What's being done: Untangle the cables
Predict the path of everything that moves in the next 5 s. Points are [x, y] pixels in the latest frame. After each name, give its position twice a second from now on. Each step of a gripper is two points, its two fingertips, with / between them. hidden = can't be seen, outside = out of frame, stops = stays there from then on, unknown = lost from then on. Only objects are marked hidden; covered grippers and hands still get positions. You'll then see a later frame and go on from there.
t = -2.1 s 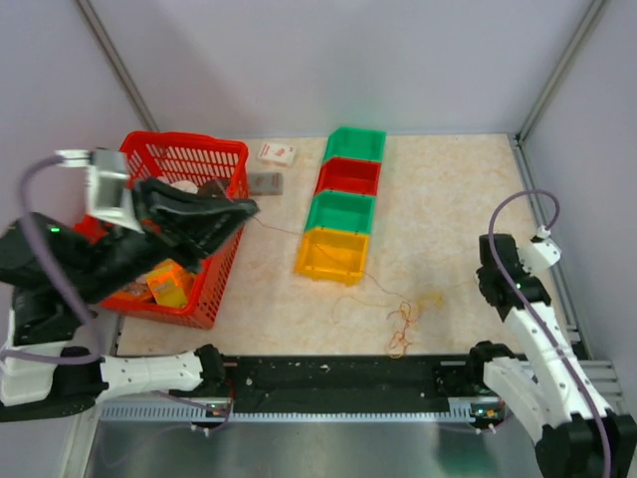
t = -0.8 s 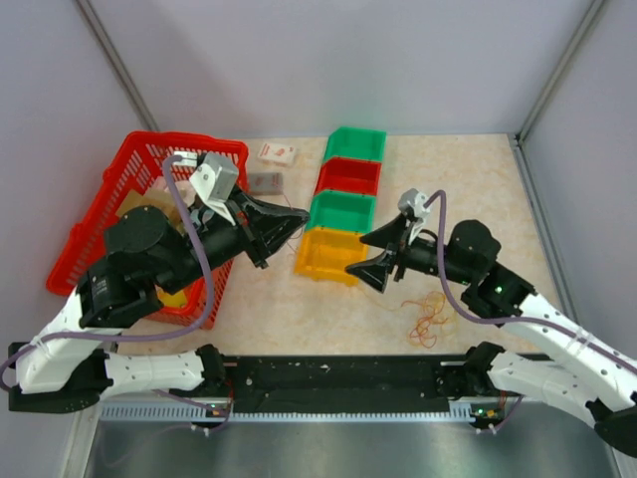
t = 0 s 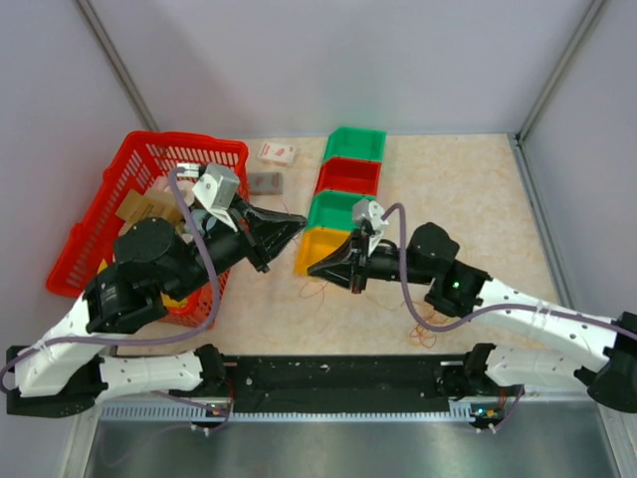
thin pink cable: [308, 261] [328, 202] [331, 197] [335, 199] [335, 207] stops
thin orange cable: [425, 320] [425, 320] [425, 320] [425, 320] [425, 320] [425, 320] [425, 320] [425, 320] [425, 320] [424, 320] [400, 321]
thin yellow cable: [445, 298] [445, 298] [445, 298] [445, 298] [445, 298] [445, 298] [445, 298] [445, 298] [443, 294] [439, 300] [404, 295]
thin yellow cable: [420, 307] [420, 307] [420, 307] [420, 307] [420, 307] [420, 307] [420, 307] [420, 307] [420, 307] [420, 308] [399, 310]
robot's left gripper: [304, 218]/[304, 218] [287, 238]/[315, 247] [278, 258]/[302, 270] [277, 259]/[300, 271] [275, 259]/[298, 271] [273, 260]/[295, 273] [280, 264]/[301, 277] [316, 279]/[332, 292] [370, 318]/[378, 329] [373, 317]/[382, 329] [371, 301]/[383, 316]
robot's right gripper: [307, 270]/[308, 270] [328, 192]/[328, 192] [334, 163]/[334, 162] [333, 174]/[334, 173] [344, 186]/[345, 186] [346, 195]/[346, 195] [339, 218]/[357, 222] [408, 249]/[443, 259] [436, 281]/[455, 292] [441, 287]/[441, 287] [397, 274]/[397, 274]

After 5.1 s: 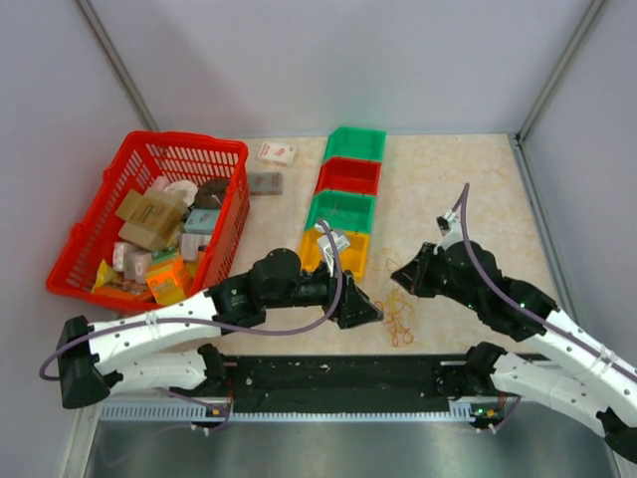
thin orange cable: [396, 321] [385, 288] [374, 308] [334, 312] [313, 307] [305, 312] [304, 315] [304, 315] [304, 314] [305, 310] [307, 307]
thin yellow cable: [398, 294] [388, 270] [398, 247] [484, 204] [397, 210] [345, 213] [335, 212] [332, 217] [333, 242] [333, 255] [332, 256]
thin yellow cable: [395, 310] [386, 286] [381, 296] [360, 321] [344, 324] [338, 326] stops
robot's left gripper: [369, 299]/[382, 314] [367, 277]/[387, 297] [373, 297]/[375, 298] [322, 311]/[322, 311] [306, 304]/[306, 304] [298, 310]/[298, 310] [297, 313]/[297, 313] [297, 312]/[297, 312] [297, 312]/[297, 312] [299, 307]/[299, 307] [300, 304]/[300, 304]
robot's right gripper: [393, 274]/[394, 274] [392, 235]/[392, 234] [402, 205]/[402, 205] [538, 138]/[538, 138] [409, 184]/[410, 184] [339, 199]/[339, 199] [338, 210]/[339, 210] [345, 190]/[345, 190] [337, 236]/[337, 236] [330, 255]/[331, 254] [332, 262]/[354, 254]

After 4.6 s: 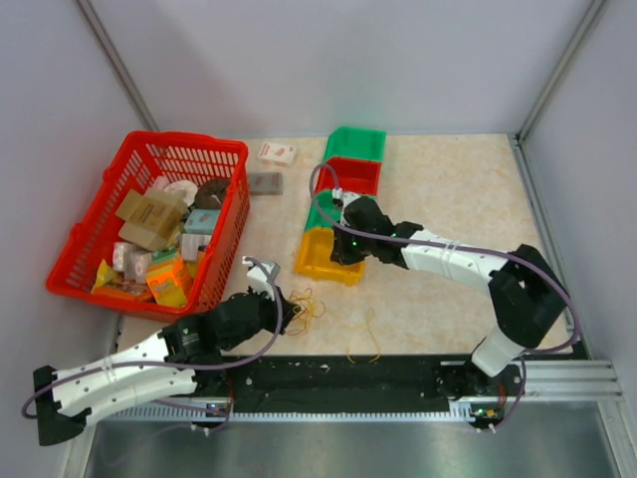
thin orange cable: [306, 310] [308, 307] [310, 308] hidden [340, 297] [340, 301] [364, 286] [455, 279] [366, 311] [335, 336] [348, 344]
thin yellow cable: [336, 325] [337, 323] [338, 323] [342, 298] [344, 296] [348, 304] [392, 270] [449, 258] [378, 293] [345, 323] [355, 332]
robot's left gripper: [298, 307]/[298, 307] [301, 304]/[301, 304] [305, 306]/[305, 306] [302, 309]/[323, 318] [323, 303]/[347, 317] [331, 300]/[334, 301] [314, 309]/[314, 309] [298, 313]/[305, 316] [338, 265]/[350, 280] [335, 260]/[345, 274] [344, 271]/[348, 298]
robot's right gripper: [331, 258]/[331, 258] [343, 266]/[368, 256] [334, 328]/[338, 321] [356, 284]/[357, 284] [353, 287]/[353, 287] [342, 293]/[342, 293] [389, 240]/[389, 240] [437, 201]/[438, 200] [380, 255]/[380, 254] [354, 294]/[354, 294] [352, 292]/[352, 292]

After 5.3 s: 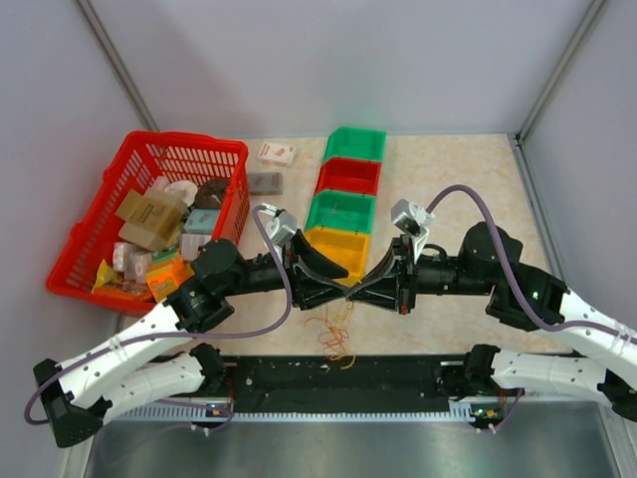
thin orange cable: [332, 338] [339, 339] [337, 335] [329, 336] [328, 338] [329, 339] [329, 342] [353, 293] [343, 287] [327, 289] [346, 283]
thin yellow cable: [340, 328] [345, 331] [342, 324] [336, 318] [335, 318] [334, 321] [332, 324] [354, 274] [352, 266] [345, 277] [357, 273]
robot's left gripper: [348, 273]/[350, 289] [352, 268]/[354, 284] [354, 275]/[354, 275] [342, 275]/[342, 275] [340, 277]/[340, 277] [340, 279]/[340, 279] [340, 280]/[340, 280] [280, 255]/[280, 255] [201, 250]/[201, 250] [136, 258]/[136, 258] [124, 259]/[124, 259]
robot's right gripper: [346, 294]/[346, 294] [339, 297]/[339, 296] [335, 296]/[335, 295] [370, 283]/[384, 267] [346, 301]/[356, 276] [364, 292]/[375, 270] [342, 302]/[345, 290] [432, 241]/[433, 241] [500, 240]/[501, 240] [576, 248]/[577, 248] [615, 260]/[615, 260]

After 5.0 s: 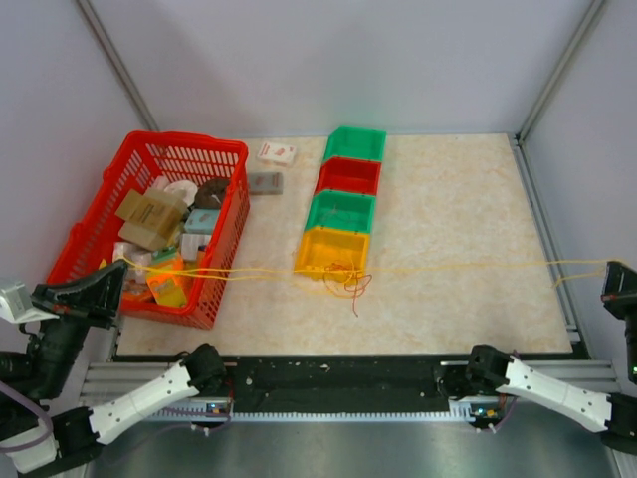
thin orange cable: [347, 283] [325, 282] [304, 278] [303, 286] [302, 295] [316, 304] [343, 307] [348, 304] hidden [320, 317] [306, 302]
thin yellow cable: [358, 273] [343, 273] [329, 275] [331, 278] [332, 282] [361, 287] [405, 297] [399, 306] [400, 303] [406, 297] [431, 283]
robot's left gripper: [124, 259]/[124, 259] [97, 259]/[97, 259] [55, 262]/[55, 262] [62, 259]/[62, 259] [35, 261]/[35, 261] [183, 246]/[183, 246] [292, 295]/[301, 305] [325, 309]/[345, 333] [340, 305]/[357, 320] [330, 315]/[330, 315] [297, 308]/[297, 308]
robot's right gripper: [616, 259]/[616, 260] [610, 259]/[610, 259] [608, 257]/[609, 258] [611, 257]/[611, 257] [616, 257]/[616, 257] [566, 247]/[567, 247] [521, 235]/[522, 235] [519, 235]/[520, 235] [517, 234]/[518, 234] [528, 231]/[529, 231] [631, 212]/[631, 212]

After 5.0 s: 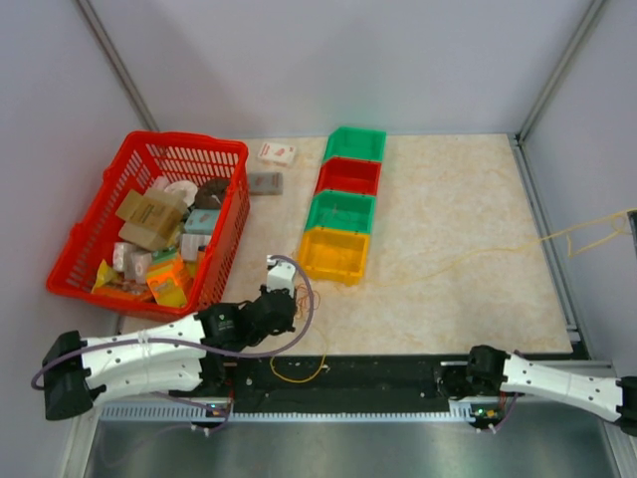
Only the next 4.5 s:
thin yellow cable: [433, 282] [443, 261] [373, 274] [347, 274] [333, 275] [327, 277] [323, 283] [319, 301] [315, 321] [315, 323]
robot's right gripper: outside [592, 133]/[592, 133] [402, 146]/[402, 145] [345, 137]/[345, 137] [341, 140]/[342, 139] [340, 143]/[341, 143] [335, 170]/[336, 170] [335, 204]/[335, 204] [336, 251]/[351, 243] [334, 270]/[360, 264]

